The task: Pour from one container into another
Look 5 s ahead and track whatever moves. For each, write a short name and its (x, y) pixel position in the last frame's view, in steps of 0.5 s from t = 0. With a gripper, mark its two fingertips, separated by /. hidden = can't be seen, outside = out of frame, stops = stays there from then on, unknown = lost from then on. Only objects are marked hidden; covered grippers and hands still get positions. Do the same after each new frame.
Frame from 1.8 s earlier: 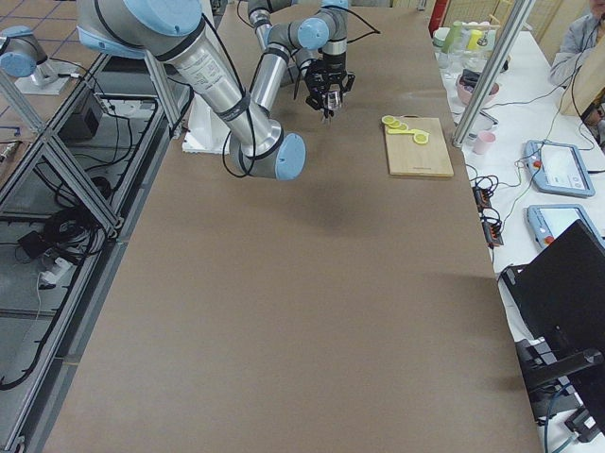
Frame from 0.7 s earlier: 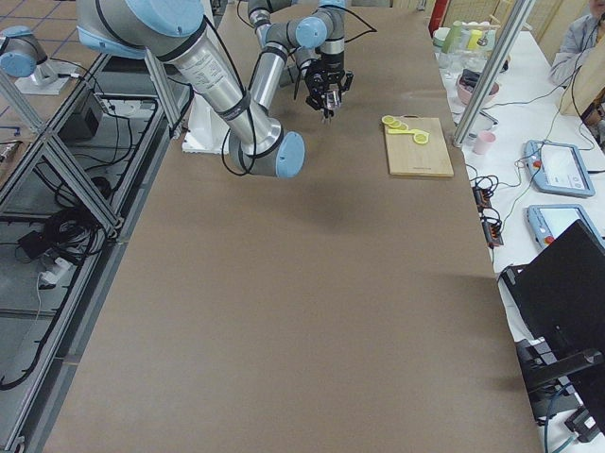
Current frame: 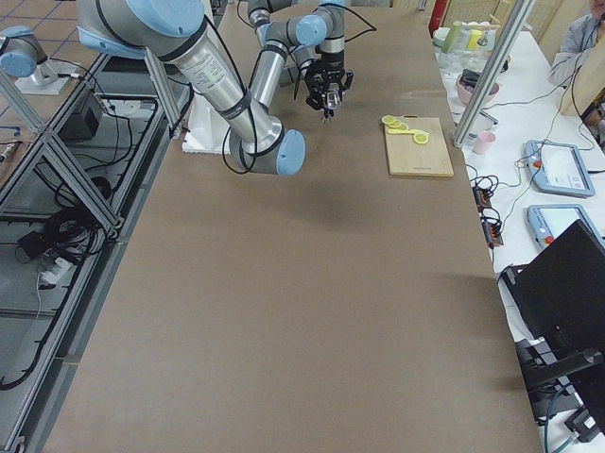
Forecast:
small clear glass cup: (333, 99) (334, 99) (334, 99) (335, 99) (335, 99) (335, 98) (335, 97) (336, 95) (339, 93) (342, 90) (346, 98)
robot's right gripper: (327, 104)/(339, 102) (327, 104)/(340, 102) (328, 104)/(340, 102) (328, 104)/(341, 102) (328, 104)/(341, 102) (329, 103)/(341, 101) (329, 102)/(341, 100) (328, 99)/(340, 97) (329, 95)/(342, 93) (334, 93)/(348, 92) (340, 103)/(354, 101)

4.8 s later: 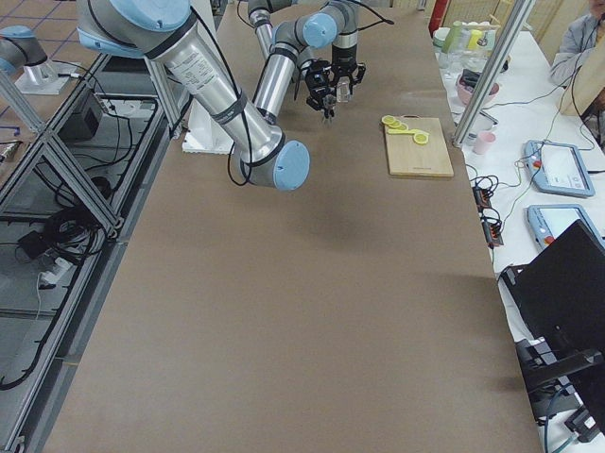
small clear glass cup: (343, 91) (349, 107) (355, 123) (359, 141) (360, 162) (361, 183) (362, 202) (366, 214) (368, 216) hidden hidden
steel jigger: (328, 110) hidden hidden hidden hidden hidden (354, 84) (355, 85) (355, 83) (358, 81) (363, 77)
robot's left gripper: (334, 116)/(329, 118) (334, 116)/(330, 117) (336, 114)/(332, 116) (343, 106)/(339, 108) (357, 98)/(354, 101) (362, 88)/(358, 91) (361, 89)/(357, 92) (361, 89)/(358, 92) (362, 87)/(359, 90) (363, 86)/(360, 89) (368, 81)/(366, 84)
robot's right gripper: (337, 97)/(350, 96) (344, 108)/(358, 107) (349, 124)/(364, 123) (355, 137)/(370, 138) (359, 156)/(375, 158) (354, 184)/(370, 186) (356, 201)/(372, 203) (357, 212)/(373, 213) (361, 213)/(377, 216) (365, 213)/(380, 217) (366, 208)/(380, 213)

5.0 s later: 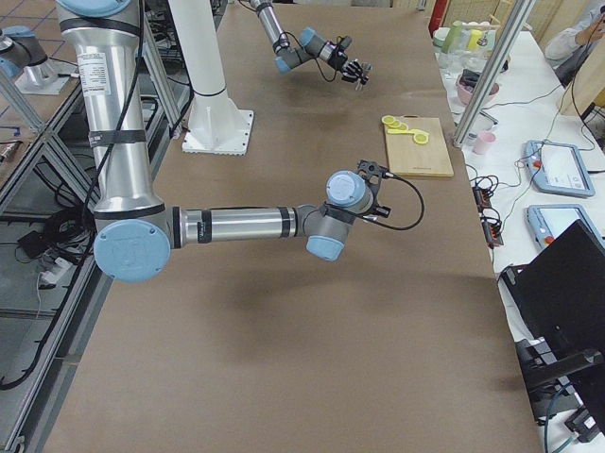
steel jigger: (363, 76) (360, 74) (357, 71) (353, 64) (349, 55) (347, 52) stops
robot's left gripper: (368, 81)/(366, 84) (372, 74)/(372, 76) (365, 74)/(365, 76) (360, 71)/(359, 74) (354, 60)/(354, 63) (353, 55)/(353, 58) (354, 53)/(354, 55) (350, 52)/(350, 55) stops
robot's right gripper: (366, 207)/(380, 212) (361, 209)/(374, 215) (355, 209)/(368, 216) (349, 211)/(361, 217) (348, 214)/(359, 220) (347, 215)/(358, 221) (347, 214)/(359, 220) (346, 215)/(358, 220) (340, 215)/(353, 219) (336, 216)/(348, 219) (332, 217)/(345, 219)

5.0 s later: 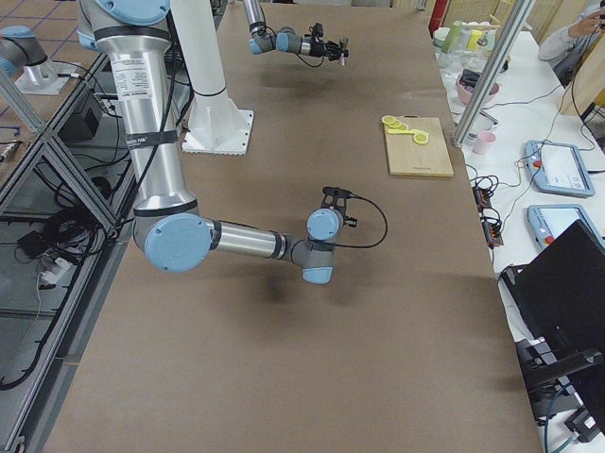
steel jigger: (343, 52) (344, 53) (345, 55) (345, 57) (344, 60) (343, 63) (342, 65) stops
robot's left gripper: (349, 53)/(349, 55) (349, 53)/(350, 55) (350, 55)/(350, 57) (350, 57)/(351, 60) (350, 61)/(351, 63) (349, 64)/(350, 66) (349, 65)/(350, 67) (348, 65)/(349, 68) (348, 65)/(349, 69) (346, 63)/(348, 70) (341, 62)/(344, 73)
robot's right gripper: (332, 217)/(345, 219) (332, 217)/(345, 219) (332, 217)/(346, 219) (330, 216)/(348, 219) (332, 216)/(353, 220) (340, 213)/(366, 218) (346, 202)/(372, 209) (349, 205)/(374, 216) (361, 229)/(384, 243) (368, 261)/(388, 280) (353, 284)/(365, 313)

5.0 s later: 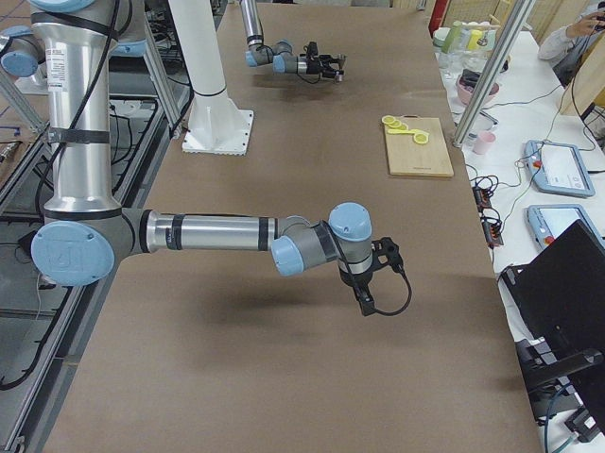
robot's left gripper: (341, 62)/(344, 73) (333, 59)/(335, 69) (327, 52)/(327, 62) (325, 43)/(324, 53) (327, 42)/(323, 53) (344, 34)/(337, 46) (356, 33)/(348, 46) (362, 32)/(353, 43) (356, 24)/(349, 32) (341, 15)/(338, 22) (333, 4)/(334, 11)
robot's right gripper: (352, 285)/(362, 314) (335, 292)/(335, 325) (335, 300)/(335, 333) (338, 301)/(339, 335) (339, 301)/(340, 334) (338, 302)/(338, 336) (337, 304)/(338, 338) stops

